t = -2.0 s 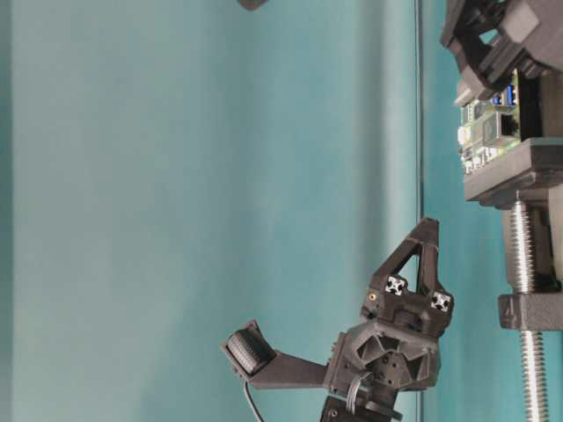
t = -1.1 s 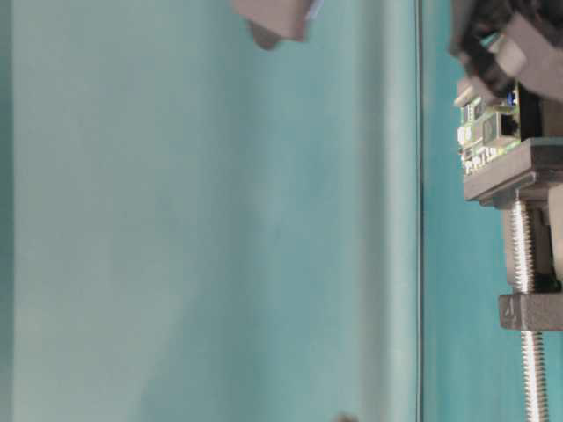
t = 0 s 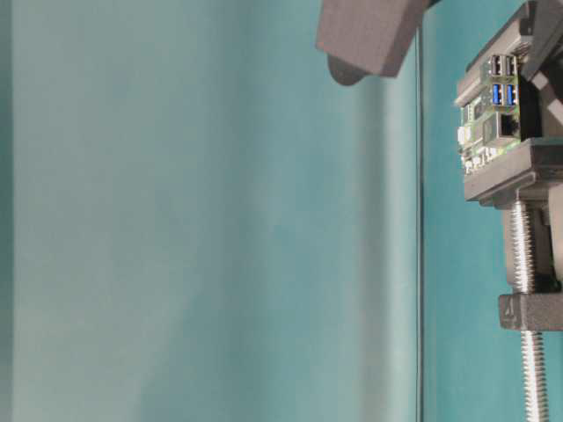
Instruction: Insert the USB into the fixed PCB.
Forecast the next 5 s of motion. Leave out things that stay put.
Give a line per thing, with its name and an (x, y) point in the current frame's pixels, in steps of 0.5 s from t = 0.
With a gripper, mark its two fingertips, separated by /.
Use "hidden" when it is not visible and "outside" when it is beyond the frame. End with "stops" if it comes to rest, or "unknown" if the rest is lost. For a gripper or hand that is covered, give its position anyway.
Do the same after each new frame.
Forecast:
right gripper: (560, 120)/(561, 107) outside outside outside outside outside outside outside outside (527, 58)/(540, 57) (513, 56)/(524, 55)

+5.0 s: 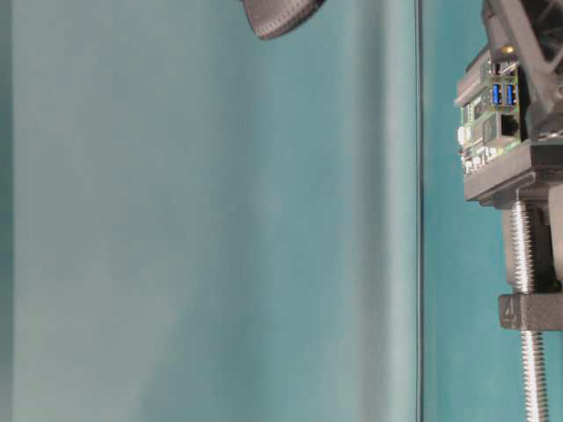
right gripper: (513, 56)/(524, 55) (508, 57)/(520, 56) (507, 57)/(518, 57) (506, 58)/(517, 57) (501, 57)/(512, 56) (495, 55)/(506, 54) (493, 56)/(505, 55) (496, 57)/(508, 57) (497, 59)/(508, 58) stops

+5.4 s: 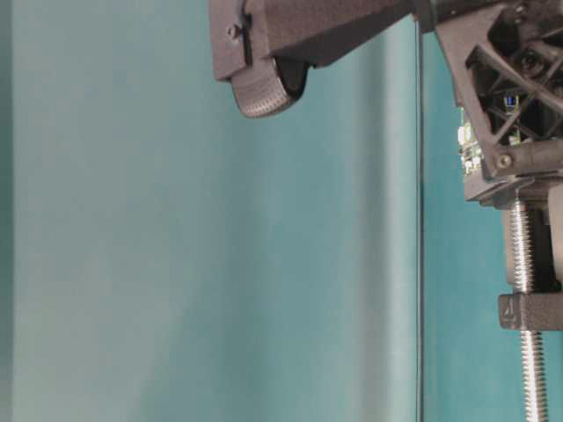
right gripper: (494, 64)/(506, 63) (500, 58)/(511, 57) (500, 58)/(511, 57) (499, 59)/(510, 58) (499, 59)/(510, 58) (499, 59)/(511, 57) (497, 57)/(515, 53) (494, 54)/(520, 45) outside outside outside

